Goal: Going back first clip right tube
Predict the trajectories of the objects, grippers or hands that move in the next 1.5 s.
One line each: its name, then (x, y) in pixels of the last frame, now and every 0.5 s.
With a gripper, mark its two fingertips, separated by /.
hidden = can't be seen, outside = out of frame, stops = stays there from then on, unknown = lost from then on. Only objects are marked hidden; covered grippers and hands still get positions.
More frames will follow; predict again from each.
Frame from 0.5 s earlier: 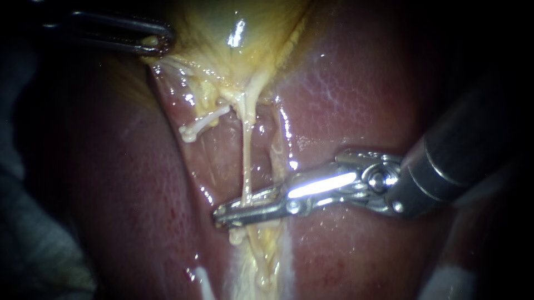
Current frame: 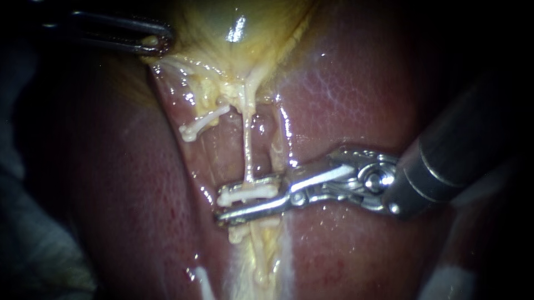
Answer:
white surgical clip: (247, 196) (253, 187) (253, 190) (255, 193)
right gripper: (220, 190)/(217, 218) (246, 167)/(233, 197) (275, 155)/(273, 204) (315, 134)/(313, 188)

